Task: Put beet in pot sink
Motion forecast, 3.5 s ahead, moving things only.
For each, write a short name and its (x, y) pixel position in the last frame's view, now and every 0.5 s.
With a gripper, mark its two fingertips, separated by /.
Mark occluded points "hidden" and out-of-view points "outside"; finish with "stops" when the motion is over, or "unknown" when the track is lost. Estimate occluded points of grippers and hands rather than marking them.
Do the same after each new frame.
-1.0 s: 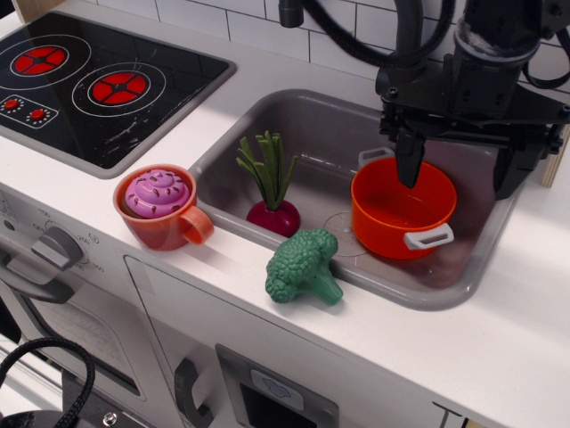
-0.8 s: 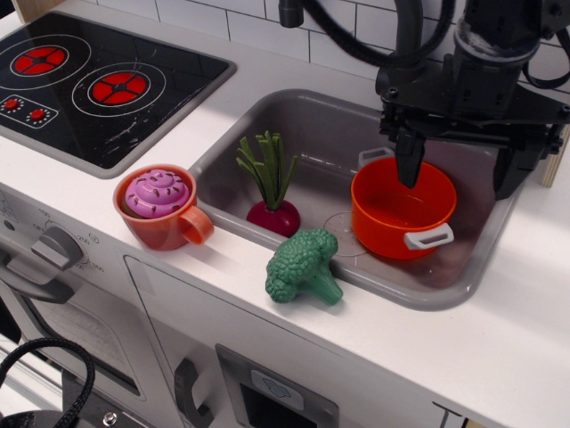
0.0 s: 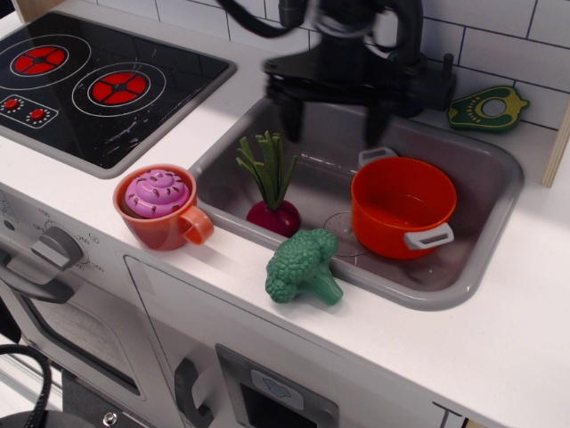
purple toy beet with green stalks: (271, 193) (271, 193) (271, 193) (282, 172) (292, 151) (311, 136) (361, 147) (401, 155)
black robot gripper: (293, 141)/(371, 145) (231, 120)/(306, 126) (222, 152)/(292, 155) (244, 134)/(294, 136) (267, 117)/(297, 117) (296, 106)/(309, 104) (350, 118)/(365, 117) (394, 128)/(410, 128)

